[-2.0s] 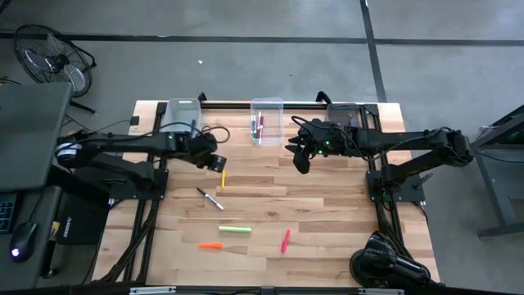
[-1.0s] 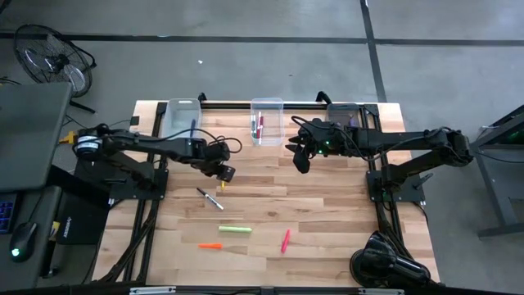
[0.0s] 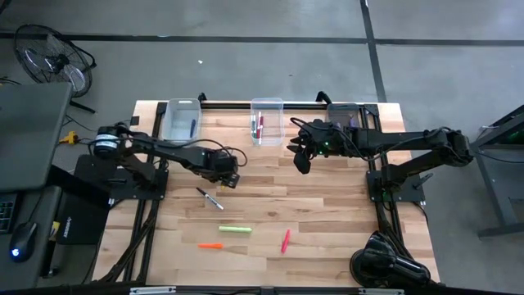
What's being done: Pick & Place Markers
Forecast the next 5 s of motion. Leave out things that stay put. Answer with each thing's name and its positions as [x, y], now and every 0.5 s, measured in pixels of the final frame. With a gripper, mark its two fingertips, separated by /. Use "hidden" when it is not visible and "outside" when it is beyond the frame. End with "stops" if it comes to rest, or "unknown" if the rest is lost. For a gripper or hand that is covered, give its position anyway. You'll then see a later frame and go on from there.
yellow highlighter: hidden hidden hidden hidden hidden [233, 165] [225, 145] [214, 131] [200, 116] [189, 107] hidden
robot's left gripper: [217, 180]/[226, 184] [222, 179]/[228, 183] [223, 182]/[227, 184] [224, 183]/[225, 184] [229, 177]/[230, 178] [238, 168]/[239, 170] [226, 143]/[227, 144] [216, 126]/[218, 127] [200, 113]/[202, 114] [186, 107]/[189, 108] [180, 107]/[182, 107]

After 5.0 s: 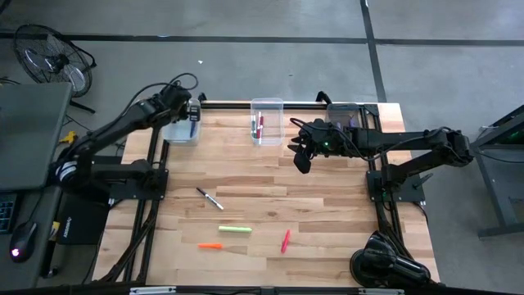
robot's left gripper: [180, 107]/[182, 107] [181, 112]/[183, 113] [183, 116]/[185, 116] [186, 122]/[188, 122] [188, 126]/[190, 126] [188, 126]/[190, 127] [186, 127]/[192, 129] [185, 120]/[191, 121] [199, 124]/[204, 127] [213, 149]/[214, 155] [214, 164]/[213, 171]

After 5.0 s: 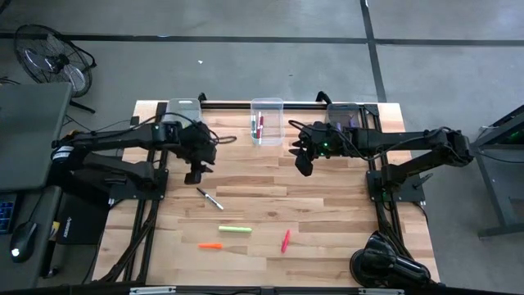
white marker with black cap: [210, 198] [210, 198] [210, 198] [210, 198] [210, 198] [212, 196] [223, 186] [235, 175] [247, 158] [257, 141] [260, 140]
robot's left gripper: [214, 164]/[213, 171] [208, 175]/[204, 182] [206, 182]/[200, 190] [211, 189]/[205, 197] [213, 193]/[207, 201] [211, 195]/[208, 199] [209, 197]/[209, 198] [222, 181]/[222, 182] [248, 153]/[248, 155] [259, 137]/[259, 139] [261, 136]/[262, 138]
robot's right gripper: [289, 151]/[292, 146] [289, 154]/[291, 149] [289, 156]/[291, 151] [289, 157]/[291, 151] [289, 157]/[291, 151] [289, 157]/[291, 152] [289, 157]/[291, 152] [284, 154]/[286, 148] [276, 152]/[277, 146] [272, 145]/[273, 138] [272, 142]/[273, 134]

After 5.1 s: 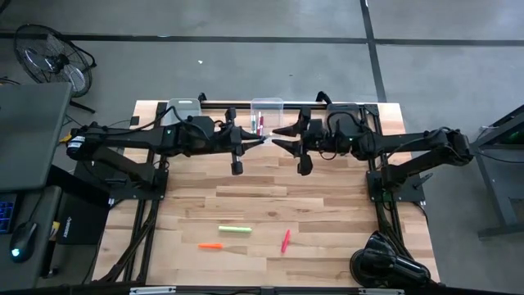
white marker with black cap: [261, 140] [266, 143] [267, 144] [268, 144] [268, 145] [268, 145] [271, 142] [273, 135] [272, 127] [266, 119] [262, 117]
robot's left gripper: [262, 137]/[263, 139] [267, 140]/[268, 142] [267, 140]/[268, 142] [268, 141]/[268, 143] [267, 140]/[268, 146] [245, 125]/[248, 139] [196, 125]/[203, 133] [194, 145]/[200, 152] [194, 151]/[200, 156] [190, 146]/[195, 151] [190, 148]/[195, 153]
robot's right gripper: [273, 141]/[273, 133] [272, 145]/[272, 137] [261, 148]/[261, 140] [260, 146]/[260, 143] [260, 144]/[260, 142] [260, 142]/[260, 141] [262, 139]/[262, 138] [267, 127]/[268, 126] [268, 116]/[268, 115] [258, 109]/[258, 108] [254, 104]/[255, 104]

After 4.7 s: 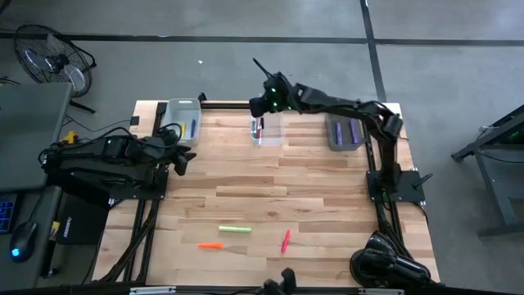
robot's right gripper: [256, 105]/[256, 105] [256, 110]/[257, 110] [265, 115]/[266, 115] [263, 115]/[266, 115] [262, 117]/[264, 117] [262, 108]/[263, 108] [260, 112]/[260, 112] [263, 156]/[264, 155] [278, 198]/[277, 197] [295, 235]/[288, 229] [296, 242]/[288, 238]

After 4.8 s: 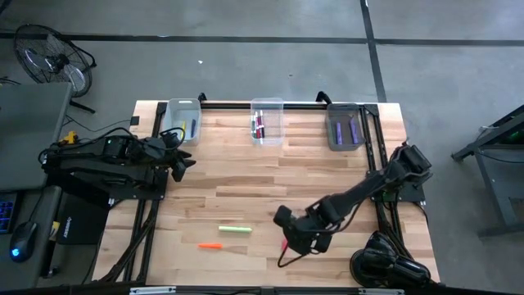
pink highlighter: [285, 241] [285, 241] [285, 241] [285, 241] [285, 240] [282, 232] [273, 217] [265, 202] [253, 182] [243, 164] [242, 160]
robot's left gripper: [191, 154]/[195, 160] [191, 154]/[195, 160] [191, 154]/[195, 160] [190, 155]/[194, 161] [190, 155]/[194, 161] [190, 155]/[194, 161] [190, 155]/[194, 161] [191, 155]/[195, 161] [205, 152]/[208, 159] [231, 159]/[231, 167] [245, 155]/[244, 164]
robot's right gripper: [296, 239]/[288, 233] [296, 242]/[288, 238] [293, 240]/[285, 236] [292, 241]/[285, 237] [294, 239]/[292, 237] [293, 237]/[292, 236] [288, 232]/[288, 231] [277, 212]/[277, 211] [255, 187]/[255, 186] [244, 166]/[244, 165] [243, 164]/[243, 163]

